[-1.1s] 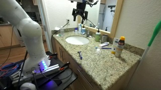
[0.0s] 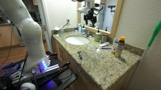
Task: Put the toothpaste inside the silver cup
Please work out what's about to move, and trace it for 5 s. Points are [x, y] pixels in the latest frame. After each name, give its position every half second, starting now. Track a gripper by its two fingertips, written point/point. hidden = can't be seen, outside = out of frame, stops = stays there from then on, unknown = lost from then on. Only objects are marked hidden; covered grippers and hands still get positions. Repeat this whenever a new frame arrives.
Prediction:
white and blue toothpaste tube: [104, 44] [104, 44] [104, 44] [104, 44] [104, 44] [104, 44] [104, 44] [104, 44] [105, 44] [106, 43] [104, 37]
gripper: [93, 27]/[87, 25] [99, 32]/[94, 30] [101, 36]/[96, 33] [104, 40]/[99, 38] [104, 43]/[100, 40] [102, 45]/[99, 42] [104, 45]/[100, 42] [106, 47]/[102, 44] [106, 46]/[104, 45] [105, 45]/[105, 44] [103, 39]/[103, 38]

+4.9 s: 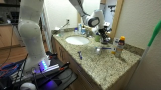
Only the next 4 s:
white and blue toothpaste tube: [106, 40] [101, 30] [98, 28] [99, 29] [101, 32] [103, 33] [104, 34] [104, 35] [104, 36]
gripper: [104, 41]/[104, 41] [99, 30]/[98, 30] [96, 28]/[96, 28] [99, 28]/[99, 28] [99, 32]/[99, 32] [102, 31]/[102, 31] [103, 33]/[103, 32] [104, 34]/[105, 33] [103, 31]/[107, 29]

